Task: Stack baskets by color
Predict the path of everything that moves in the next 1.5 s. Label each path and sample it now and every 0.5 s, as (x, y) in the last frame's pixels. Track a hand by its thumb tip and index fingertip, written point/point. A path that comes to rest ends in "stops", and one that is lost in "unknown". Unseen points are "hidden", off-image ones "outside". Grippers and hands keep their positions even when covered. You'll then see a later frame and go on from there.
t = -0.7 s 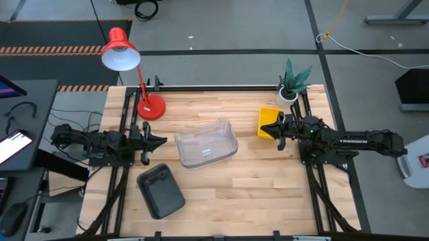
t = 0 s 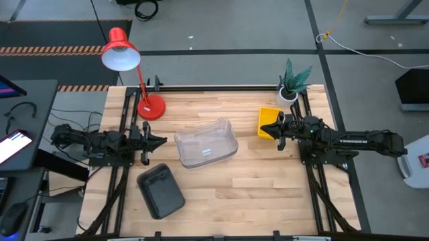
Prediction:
human hand: outside (1, 236)/(10, 224) (0, 221)/(9, 210) (0, 217)/(9, 207)

